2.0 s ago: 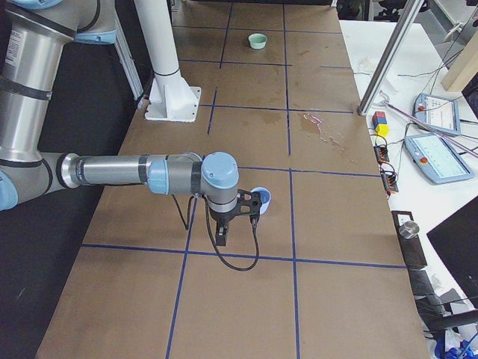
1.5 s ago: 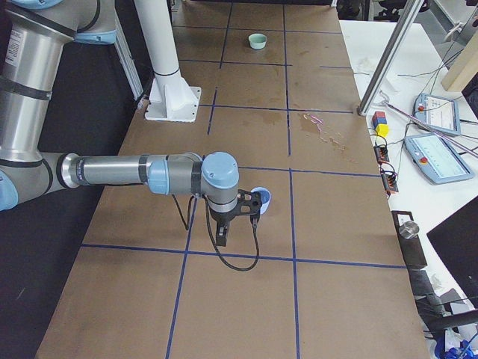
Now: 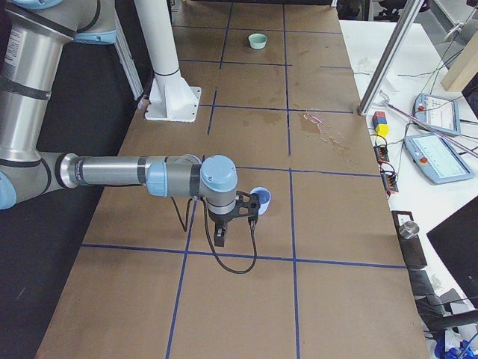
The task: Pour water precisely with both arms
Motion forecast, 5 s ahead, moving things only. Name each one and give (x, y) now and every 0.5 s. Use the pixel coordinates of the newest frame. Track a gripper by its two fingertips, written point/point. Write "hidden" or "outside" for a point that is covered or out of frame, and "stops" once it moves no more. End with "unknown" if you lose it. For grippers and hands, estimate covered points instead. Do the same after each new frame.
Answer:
pale green bowl: (258, 41) (258, 41) (258, 41) (258, 41) (258, 41) (258, 41) (261, 44) (262, 56) (261, 74) (260, 91) (259, 100)
robot's left gripper: outside/(252, 5) (256, 14)/(254, 20) (257, 28)/(256, 33) (256, 33)/(256, 39) (255, 36)/(254, 41) (255, 40)/(255, 42) (259, 42)/(259, 42) (259, 57)/(259, 58) (254, 78)/(254, 78) (257, 92)/(257, 92) (258, 98)/(258, 98)
robot's right gripper: (225, 216)/(222, 242) (227, 212)/(225, 238) (228, 209)/(226, 235) (228, 209)/(227, 234) (229, 208)/(228, 234) (228, 208)/(228, 234) (228, 208)/(228, 234) (228, 208)/(228, 234) (228, 207)/(228, 233) (229, 203)/(229, 229) (231, 201)/(231, 227)

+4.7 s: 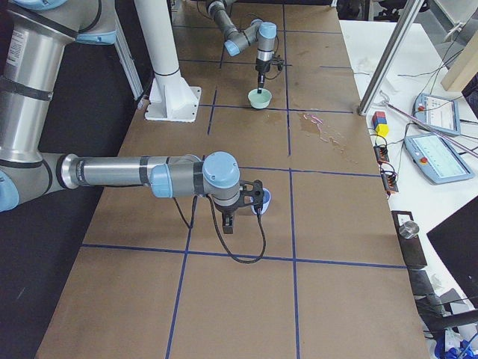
robot's left gripper: (258, 95)/(258, 95) (258, 99)/(258, 100) (258, 100)/(258, 100) (258, 100)/(258, 100) (258, 95)/(258, 101) (257, 86)/(257, 92) (258, 80)/(258, 86) stops
robot's right gripper: (230, 202)/(230, 228) (231, 201)/(231, 227) (231, 200)/(231, 226) (231, 200)/(231, 226) (232, 197)/(234, 223) (235, 190)/(239, 214) (240, 178)/(243, 200) (242, 173)/(245, 194) (240, 182)/(243, 203) (242, 183)/(244, 204) (245, 185)/(247, 206)

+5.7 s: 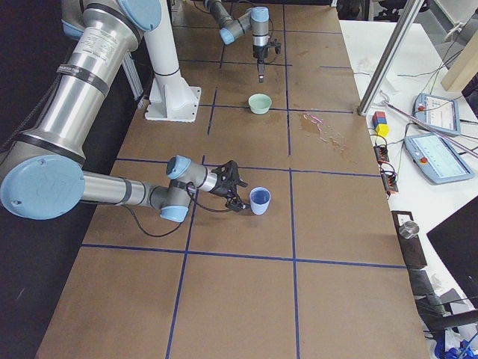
robot's right gripper: (247, 187)/(250, 207) (247, 187)/(250, 206) (247, 189)/(249, 207) (248, 190)/(249, 208) (249, 191)/(250, 209) (252, 191)/(253, 209) (253, 192)/(254, 209) (253, 193)/(254, 210) (253, 197)/(254, 214) (256, 196)/(257, 214) (259, 195)/(260, 213)

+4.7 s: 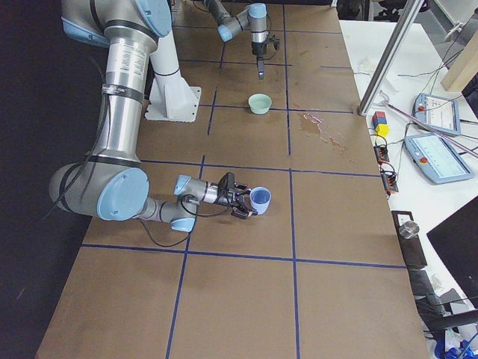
light blue cup: (260, 200) (260, 200) (260, 200) (262, 198) (263, 197) (264, 196) (266, 192) (269, 183) (273, 154) (275, 129) (269, 114)
robot's right gripper: (258, 196)/(258, 213) (260, 195)/(261, 213) (262, 197)/(262, 215) (264, 195)/(265, 213) (266, 192)/(267, 209) (267, 193)/(268, 209) (269, 194)/(271, 208) (273, 181)/(275, 194) (279, 150)/(283, 162) (278, 126)/(282, 138) (272, 106)/(275, 116)

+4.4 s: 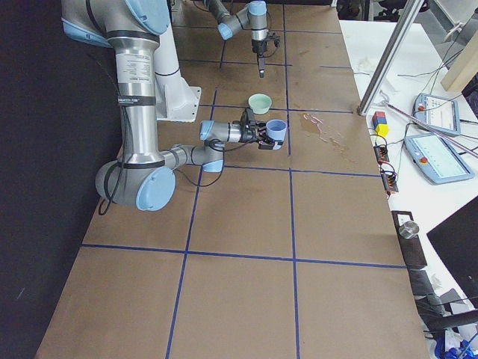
light blue cup: (276, 133) (270, 118) (264, 102) (262, 102) stops
robot's left gripper: (260, 74)/(261, 79) (261, 72)/(262, 77) (262, 68)/(263, 73) (261, 63)/(262, 68) stops
robot's right gripper: (280, 132)/(283, 144) (273, 109)/(277, 119) (267, 102)/(271, 109) (265, 102)/(269, 106) (264, 105)/(269, 105) (261, 107)/(266, 105) stops

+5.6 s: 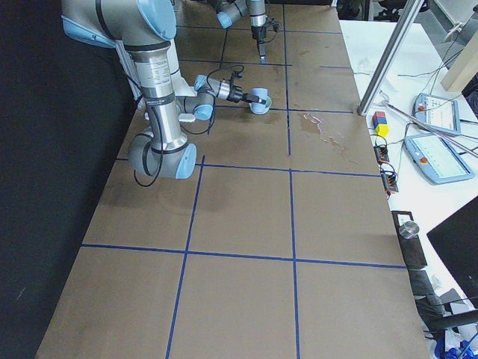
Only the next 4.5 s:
light blue cup: (258, 101) (256, 124) (253, 147) (251, 166) (251, 176) (250, 187) (250, 193) (250, 197) stops
robot's right gripper: (261, 102)/(265, 106) (260, 114)/(263, 124) (258, 140)/(261, 153) (256, 170)/(258, 186) (256, 183)/(257, 198) (256, 185)/(257, 201) (256, 191)/(256, 207) stops

